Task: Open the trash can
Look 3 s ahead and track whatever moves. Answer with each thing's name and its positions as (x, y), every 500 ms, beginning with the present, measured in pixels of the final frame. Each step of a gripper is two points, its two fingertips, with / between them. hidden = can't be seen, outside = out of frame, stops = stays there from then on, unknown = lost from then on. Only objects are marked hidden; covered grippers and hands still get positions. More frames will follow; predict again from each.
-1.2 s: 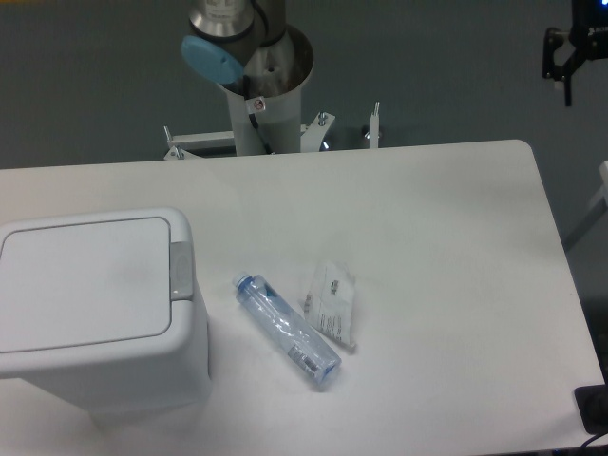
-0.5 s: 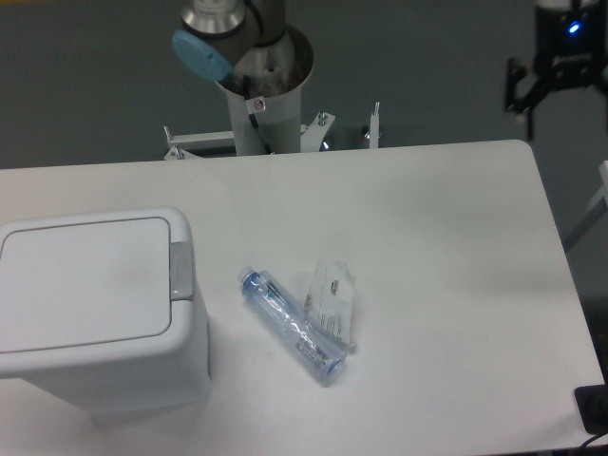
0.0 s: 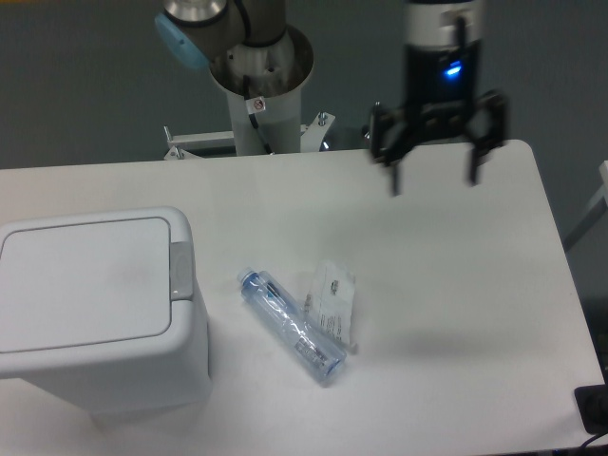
white trash can lid: (84, 284) (84, 284) (84, 284) (84, 284) (66, 278) (11, 264) (9, 277)
gripper: (465, 178)/(394, 188) (326, 240)/(256, 235) (278, 252)/(208, 246) (259, 271)/(189, 266) (255, 281)/(186, 276) (255, 284)/(186, 280) (283, 281)/(207, 279)

